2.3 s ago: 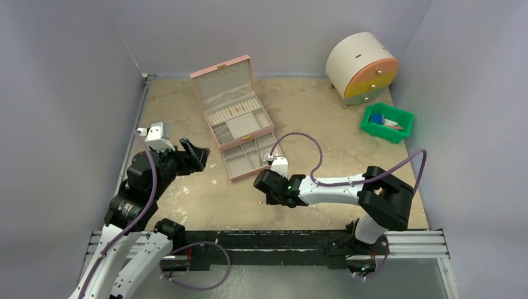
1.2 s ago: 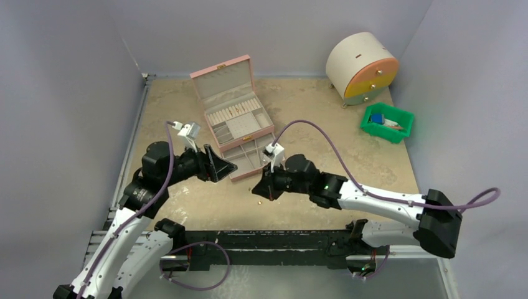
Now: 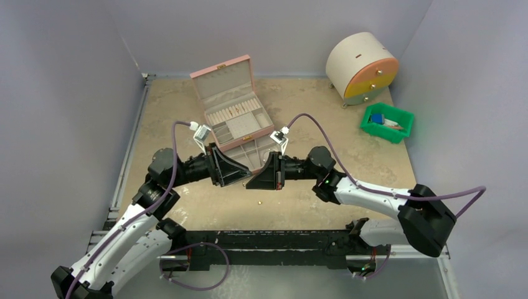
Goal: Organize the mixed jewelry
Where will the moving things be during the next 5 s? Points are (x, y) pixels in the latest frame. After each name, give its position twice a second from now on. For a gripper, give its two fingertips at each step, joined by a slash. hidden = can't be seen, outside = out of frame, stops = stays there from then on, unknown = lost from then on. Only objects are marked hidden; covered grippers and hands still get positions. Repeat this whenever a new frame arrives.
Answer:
small gold earring: (243, 185) (245, 184) (245, 182) (245, 180) (245, 180) (244, 180) (245, 178) (248, 175) hidden hidden hidden
robot's left gripper: (248, 168)/(251, 172) (247, 168)/(249, 171) (246, 170)/(248, 174) (245, 175)/(247, 178) (245, 176)/(247, 179) (246, 177)/(246, 178) (246, 176)/(246, 176) (246, 170)/(247, 170) (241, 145)/(242, 145) (239, 126)/(240, 127) (241, 126)/(243, 126)
robot's right gripper: (246, 186)/(246, 186) (247, 185)/(247, 185) (247, 182)/(247, 182) (247, 180)/(247, 180) (246, 179)/(246, 179) (246, 179)/(246, 179) (247, 178)/(246, 178) (265, 172)/(267, 169) (278, 174)/(285, 172) (284, 179)/(291, 176) (285, 179)/(292, 176)

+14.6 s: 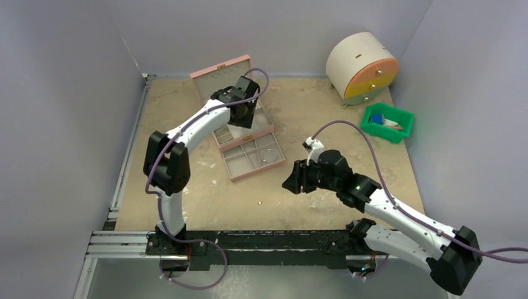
robot's left gripper: (239, 124)/(247, 126) (230, 115)/(240, 117) (209, 135)/(220, 136) (207, 145)/(217, 146) stops
robot's right gripper: (282, 185)/(291, 181) (269, 200)/(278, 196) (256, 204)/(264, 196) (256, 200)/(259, 193) (255, 204)/(258, 198) (257, 202)/(257, 202) (255, 197)/(256, 195) (265, 207)/(269, 201) (266, 211)/(271, 205) stops

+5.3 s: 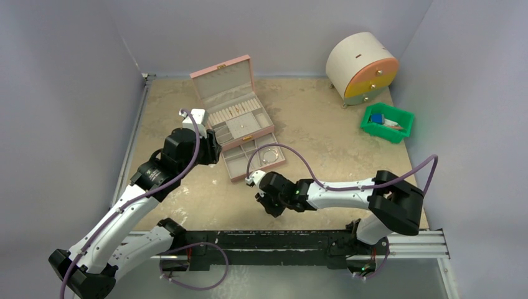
small gold earring: hidden (265, 210) (257, 202) (255, 193) (252, 181) (246, 179) (245, 174) stops
robot's left gripper: (210, 146)/(220, 147) (210, 146)/(221, 147) (225, 155)/(235, 157) (246, 161)/(251, 165) (249, 162)/(251, 169) (247, 164)/(247, 173) (246, 167)/(246, 175) (246, 167)/(246, 173) (245, 166)/(246, 170) stops
robot's right gripper: (267, 211)/(268, 209) (267, 210)/(267, 210) (259, 203)/(259, 203) (257, 192)/(257, 192) (254, 181)/(254, 181) (249, 180)/(249, 180) (247, 176)/(247, 176) stops

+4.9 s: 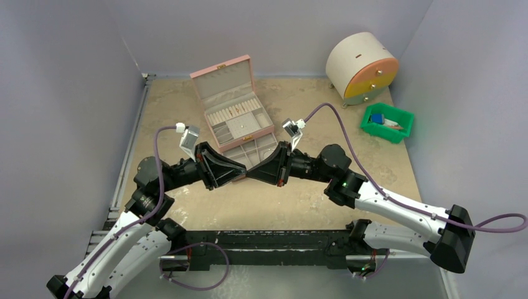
robot's left gripper: (246, 165)/(246, 168) (246, 166)/(246, 167) (245, 159)/(245, 160) (245, 141)/(246, 141) (239, 128)/(240, 128) stops
robot's right gripper: (246, 172)/(246, 172) (246, 172)/(246, 172) (255, 173)/(258, 165) (271, 168)/(280, 162) (272, 176)/(282, 170) (273, 179)/(284, 174) stops

